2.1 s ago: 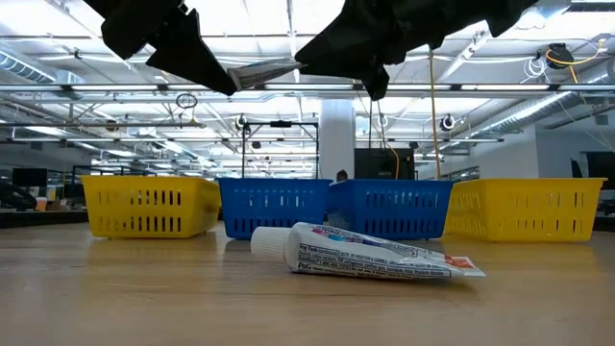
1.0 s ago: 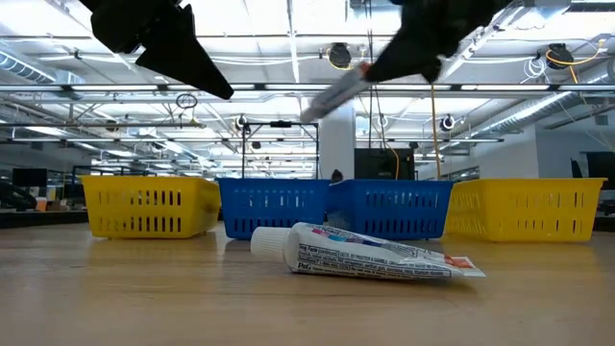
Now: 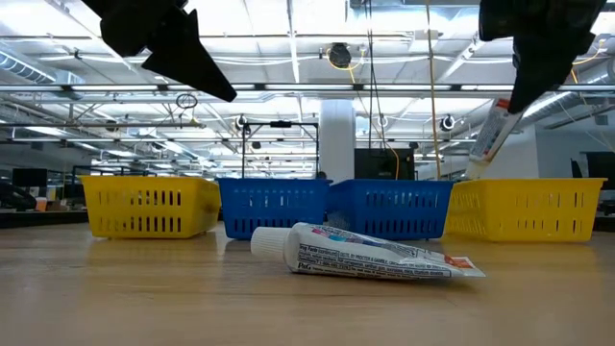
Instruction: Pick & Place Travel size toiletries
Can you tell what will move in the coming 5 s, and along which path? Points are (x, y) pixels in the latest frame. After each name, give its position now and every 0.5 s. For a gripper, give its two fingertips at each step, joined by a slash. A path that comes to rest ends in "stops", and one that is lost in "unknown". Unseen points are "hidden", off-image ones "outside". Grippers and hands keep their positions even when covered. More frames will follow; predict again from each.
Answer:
white toothpaste tube: (490, 138) (550, 159) (567, 189) hidden hidden hidden hidden hidden hidden hidden hidden
white toothpaste tube: (357, 253) (357, 253) (357, 253) (357, 253) (360, 250) (368, 243) (372, 242) (371, 247) (376, 236) (383, 106) (359, 32)
robot's left gripper: (231, 90)/(235, 96) (232, 90)/(236, 95) (251, 84)/(250, 80) (274, 134)/(249, 126) (278, 232)/(247, 235) (275, 254)/(261, 259) (285, 246)/(273, 249) (292, 241)/(277, 245) (292, 240)/(289, 241) (320, 110)/(318, 107) (318, 41)/(319, 41)
robot's right gripper: (511, 106)/(511, 106) (504, 107)/(504, 109) (492, 97)/(492, 104) (473, 80)/(472, 89) (466, 73)/(464, 82) (466, 73)/(464, 82) (466, 73)/(464, 82) (466, 74)/(464, 82) (466, 74)/(464, 83) (460, 68)/(458, 77) (435, 35)/(433, 48)

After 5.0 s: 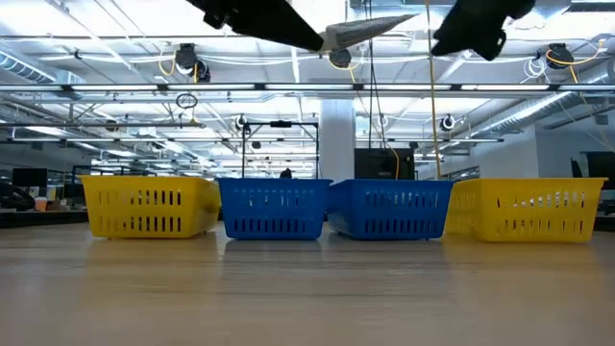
white toothpaste tube: (359, 32) (352, 19) (348, 29) (347, 34) (347, 37) (370, 53) (429, 93) (471, 126) (475, 135) hidden hidden
robot's left gripper: (318, 41)/(319, 41) (312, 29)/(314, 30) (310, 40)/(311, 42) (308, 42)/(309, 44) (309, 44)/(310, 46) (305, 44)/(310, 49) (295, 48)/(301, 56) (294, 49)/(302, 56) (295, 49)/(302, 56) (297, 49)/(304, 56) (301, 51)/(308, 57)
robot's right gripper: (435, 35)/(433, 48) (406, 11)/(407, 27) (392, 18)/(391, 34) outside/(387, 18) (376, 24)/(376, 26) (385, 31)/(385, 31) (451, 74)/(451, 74) (497, 105)/(497, 105) (500, 112)/(500, 113) (490, 125)/(490, 131) (424, 111)/(427, 118)

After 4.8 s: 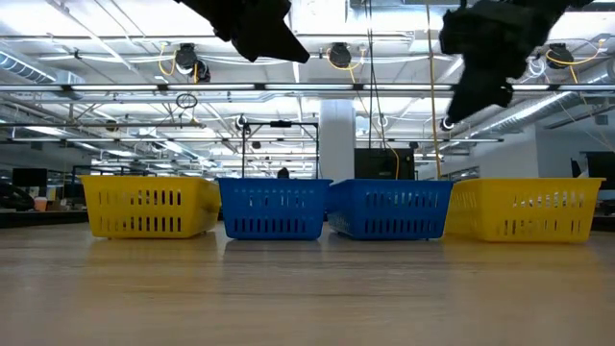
robot's left gripper: (299, 49)/(306, 56) (307, 54)/(314, 59) (307, 54)/(314, 59) (306, 62)/(313, 66) (315, 69)/(321, 73) (313, 73)/(319, 77) (313, 73)/(319, 77) (313, 74)/(319, 78) (311, 80)/(317, 84) stops
robot's right gripper: (449, 110)/(451, 117) (397, 135)/(403, 142) (366, 162)/(370, 167) (377, 179)/(376, 176) (378, 195)/(375, 192) (370, 194)/(364, 188) (374, 206)/(366, 199) (375, 225)/(366, 217) (364, 222)/(355, 213) (363, 224)/(353, 216) (366, 224)/(363, 222)

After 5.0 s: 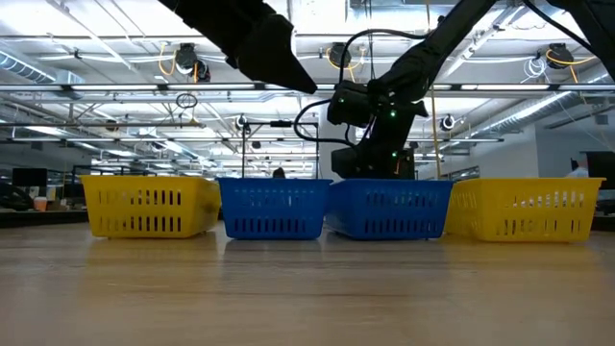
robot's left gripper: (309, 83)/(314, 88) (307, 85)/(313, 90) (306, 86)/(312, 91) (306, 86)/(311, 91) (306, 86)/(312, 90) (306, 85)/(313, 90) (287, 67)/(292, 67) (226, 64)/(228, 58) (184, 73)/(183, 66) (163, 100)/(162, 93) (150, 111)/(148, 104)
robot's right gripper: (366, 224)/(363, 222) (371, 200)/(370, 198) (413, 148)/(412, 146) (492, 120)/(489, 119) (532, 158)/(527, 156) (543, 174)/(529, 168) (507, 143)/(500, 138) (459, 63)/(453, 70) (469, 43)/(465, 52) (490, 72)/(483, 77) (506, 54)/(494, 60)

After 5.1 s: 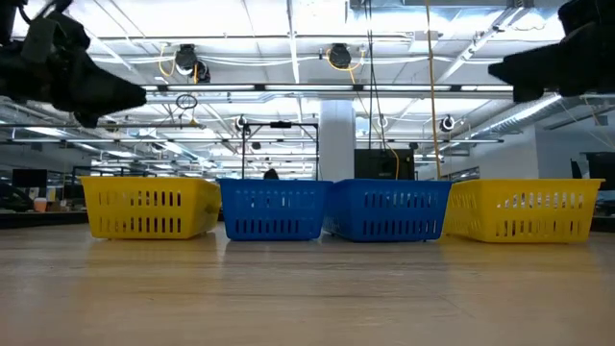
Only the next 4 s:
robot's right gripper: (506, 53)/(493, 60) (501, 88)/(489, 96) (501, 92)/(488, 99) (499, 79)/(487, 87) (488, 84)/(479, 91) (484, 89)/(475, 95) stops

